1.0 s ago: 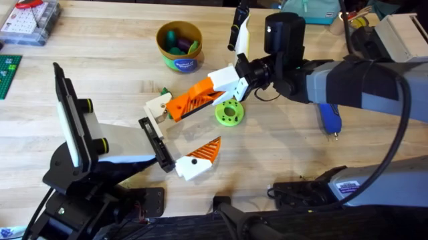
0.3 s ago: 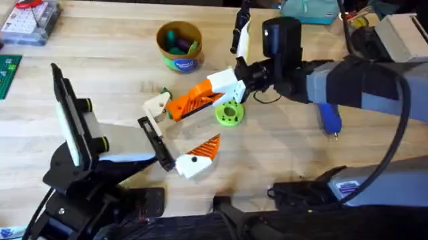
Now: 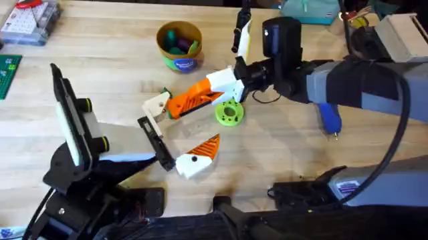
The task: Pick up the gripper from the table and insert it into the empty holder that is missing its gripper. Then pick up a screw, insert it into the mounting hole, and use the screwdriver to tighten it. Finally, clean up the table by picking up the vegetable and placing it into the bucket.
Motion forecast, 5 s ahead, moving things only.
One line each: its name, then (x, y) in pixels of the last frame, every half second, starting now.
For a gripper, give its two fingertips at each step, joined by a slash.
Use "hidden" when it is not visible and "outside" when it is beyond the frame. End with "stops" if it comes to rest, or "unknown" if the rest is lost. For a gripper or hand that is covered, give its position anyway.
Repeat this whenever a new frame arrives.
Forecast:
orange gripper finger: (189, 105) (188, 104) (179, 103) (177, 104) (176, 103) (175, 103) (174, 102) (175, 100) (177, 99) stops
left gripper: (169, 93)/(219, 133) (169, 93)/(219, 133) (167, 92)/(218, 129) (167, 92)/(218, 129) (166, 92)/(218, 129) (166, 91)/(218, 128) (165, 91)/(217, 128) (173, 89)/(218, 129) (207, 83)/(219, 131) (209, 84)/(219, 132) (211, 86)/(219, 132)
right gripper: (187, 95)/(192, 103) (185, 95)/(190, 103) (174, 94)/(179, 102) (171, 95)/(176, 103) (169, 94)/(174, 102) (168, 93)/(173, 101) (166, 92)/(172, 100) (165, 90)/(173, 100) (164, 87)/(177, 101) (167, 85)/(182, 103) (174, 88)/(186, 104)

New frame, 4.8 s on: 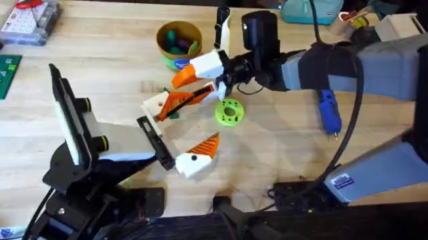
orange gripper finger: (179, 101) (179, 101) (178, 102) (177, 103) (175, 101) (174, 99) (173, 98) (171, 97) (165, 95) stops
left gripper: (211, 87)/(219, 132) (211, 86)/(219, 132) (210, 87)/(219, 131) (209, 89)/(219, 129) (207, 87)/(217, 127) (204, 85)/(216, 124) (203, 84)/(215, 123) (202, 83)/(214, 121) (195, 83)/(209, 114) stops
right gripper: (173, 87)/(187, 104) (175, 90)/(185, 103) (175, 91)/(183, 102) (175, 93)/(181, 101) (172, 91)/(178, 100) (169, 89)/(175, 98) (168, 88)/(174, 97) (166, 87)/(172, 96) (158, 85)/(165, 94) (156, 86)/(164, 95) (154, 87)/(163, 97)

